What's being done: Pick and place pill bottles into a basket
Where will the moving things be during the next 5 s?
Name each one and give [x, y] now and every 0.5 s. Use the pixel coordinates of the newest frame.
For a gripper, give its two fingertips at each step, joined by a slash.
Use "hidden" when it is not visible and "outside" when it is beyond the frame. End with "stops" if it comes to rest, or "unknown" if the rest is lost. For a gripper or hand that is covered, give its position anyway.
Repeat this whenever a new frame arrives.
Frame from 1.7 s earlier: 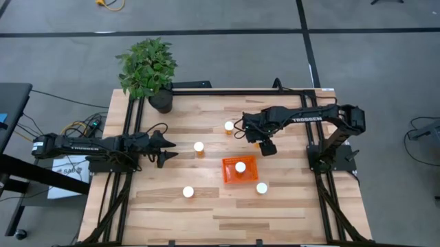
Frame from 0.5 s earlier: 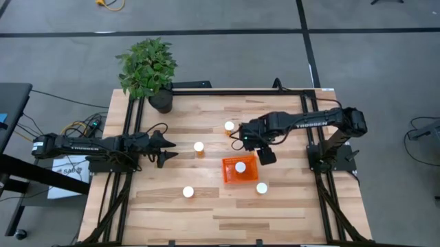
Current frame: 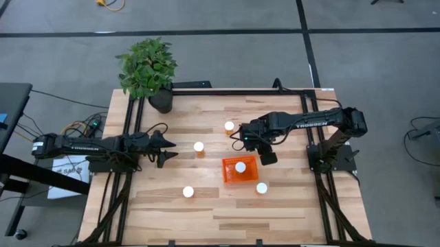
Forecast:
orange pill bottle with white cap: hidden hidden [271, 153] [268, 154] [265, 154] [264, 154] [264, 154] [264, 154] [264, 152] [264, 146] [266, 138]
robot's right gripper: [260, 150]/[258, 144] [262, 151]/[265, 141] [267, 151]/[273, 142] [269, 161]/[275, 152] [266, 164]/[272, 155] [264, 163]/[269, 155] [265, 161]/[269, 153] [266, 161]/[270, 155] [266, 161]/[269, 155] [265, 153]/[268, 146] [270, 143]/[271, 135]

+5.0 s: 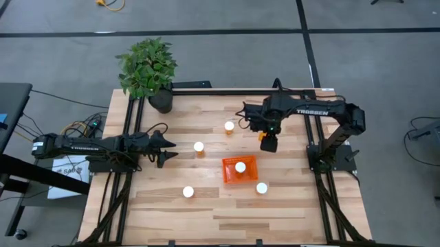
orange pill bottle with white cap: [266, 138] hidden hidden hidden hidden hidden hidden [261, 166] [257, 168] [253, 167] [250, 167]
robot's right gripper: [269, 144]/[271, 136] [277, 135]/[275, 126] [272, 134]/[269, 126] [267, 134]/[261, 128] [259, 146]/[252, 142] [257, 160]/[251, 156] [267, 166]/[261, 161] [267, 166]/[260, 161] [260, 169]/[252, 165] [256, 168]/[248, 165] [253, 167]/[245, 164]

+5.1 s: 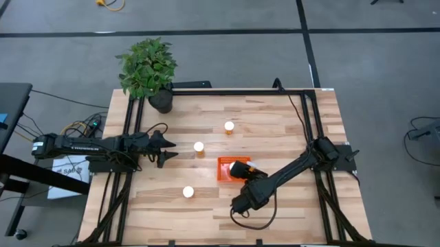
robot's right gripper: [254, 169]/[246, 165] [252, 167]/[244, 163] [253, 168]/[245, 164] [255, 162]/[247, 158] [256, 158]/[248, 154] [257, 159]/[248, 155] [258, 161]/[248, 156] [258, 164]/[248, 159] [257, 163]/[249, 156] [275, 152]/[275, 140] [279, 172]/[279, 161]

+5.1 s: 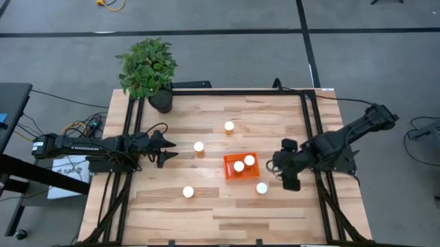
robot's right gripper: [278, 176]/[277, 164] [268, 193]/[268, 179] [264, 196]/[264, 182] [264, 195]/[264, 182] [263, 195]/[262, 182] [261, 195]/[261, 182] stops

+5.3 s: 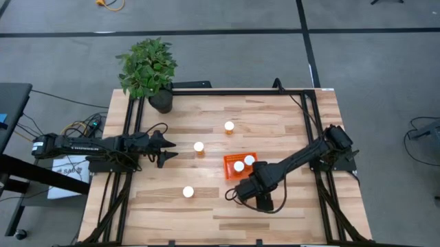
robot's right gripper: [261, 193]/[260, 184] [258, 182]/[257, 173] [255, 173]/[254, 164] [252, 173]/[252, 163] [252, 173]/[251, 163] [252, 173]/[251, 163] [252, 173]/[251, 163] [256, 172]/[255, 162] [260, 150]/[261, 141] [273, 138]/[278, 131] [275, 137]/[281, 131]

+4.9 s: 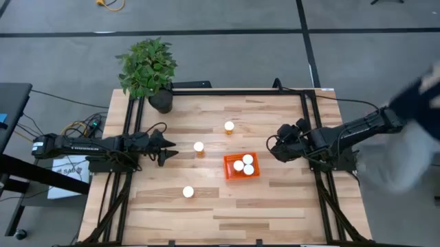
robot's left gripper: [177, 145]/[179, 152] [181, 143]/[182, 151] [195, 125]/[197, 136] [221, 115]/[222, 126] [228, 120]/[228, 130] [232, 123]/[231, 132] [231, 116]/[230, 126] [234, 122]/[232, 131] [233, 119]/[231, 131] stops

